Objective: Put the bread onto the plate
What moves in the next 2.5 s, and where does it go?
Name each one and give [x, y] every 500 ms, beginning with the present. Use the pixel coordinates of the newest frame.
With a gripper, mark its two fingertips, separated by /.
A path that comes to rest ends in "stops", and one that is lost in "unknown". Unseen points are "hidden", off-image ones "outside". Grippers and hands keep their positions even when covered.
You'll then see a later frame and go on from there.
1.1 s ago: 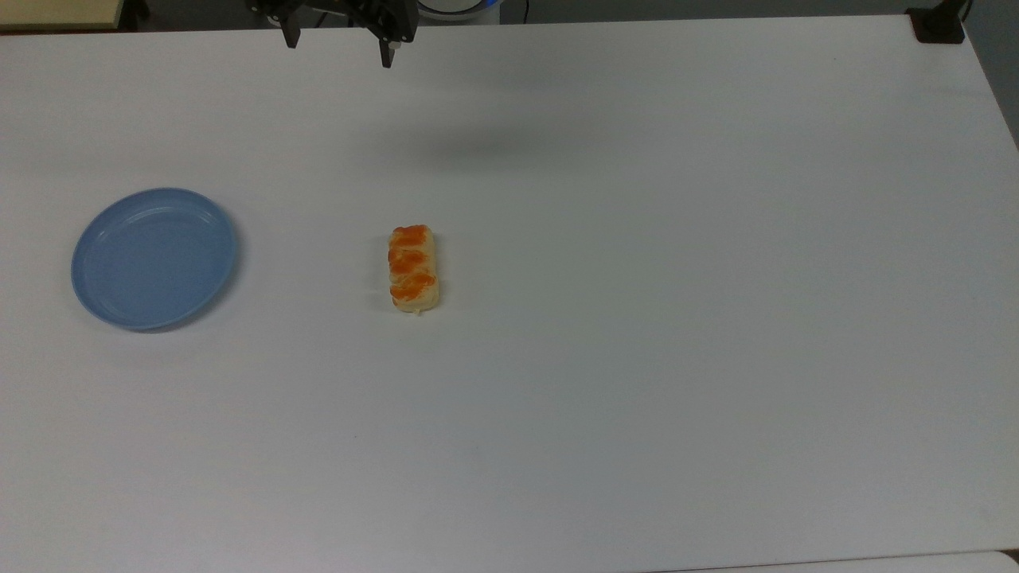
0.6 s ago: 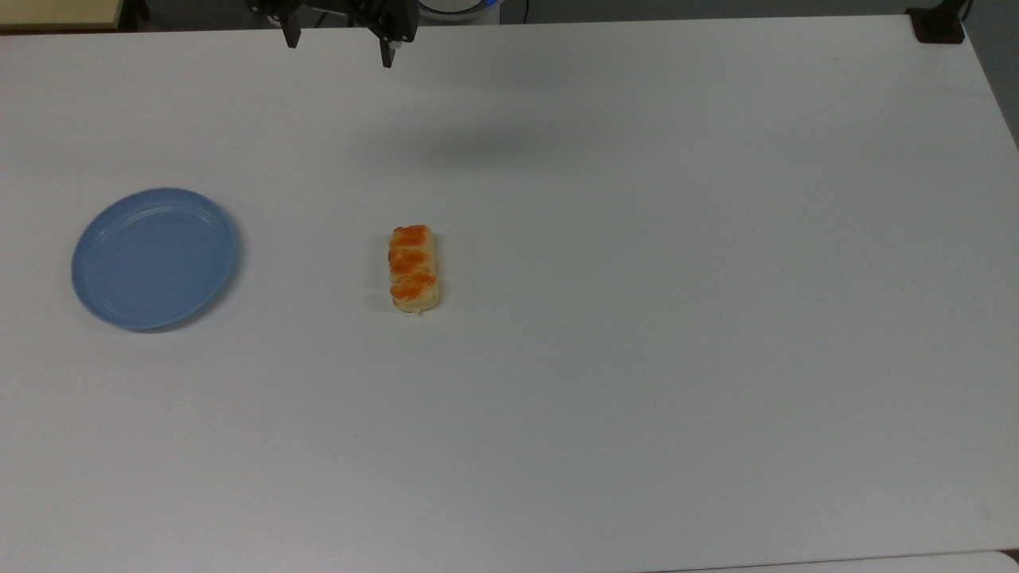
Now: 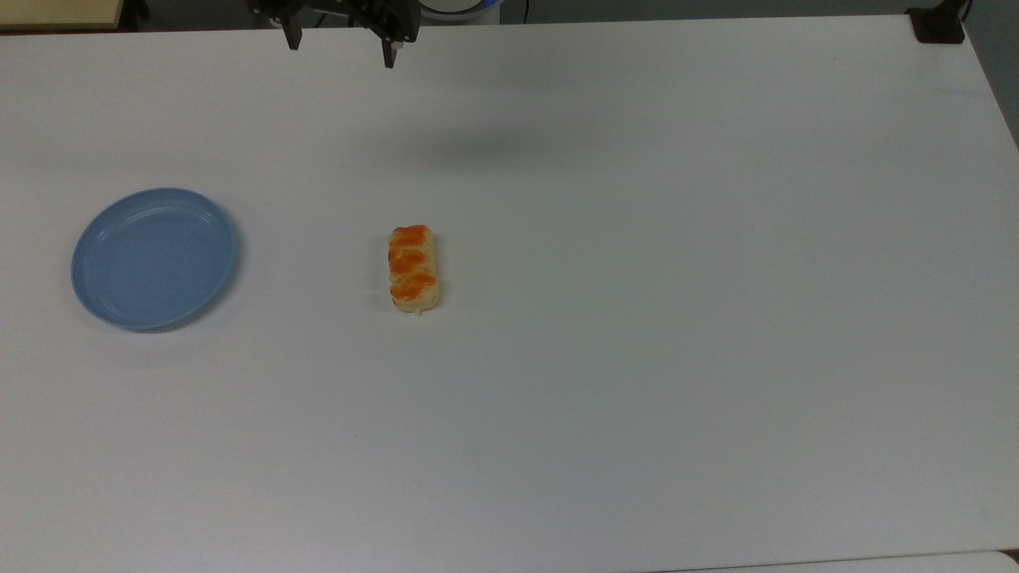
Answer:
toasted bread: [414, 269] [414, 269] [415, 269] [401, 266] [352, 250] [159, 237]
black gripper: [293, 49]/[388, 68] [352, 156]/[441, 166] [394, 254]/[471, 257] [376, 264]/[433, 268] [328, 247]/[375, 251] [138, 229]/[181, 237]

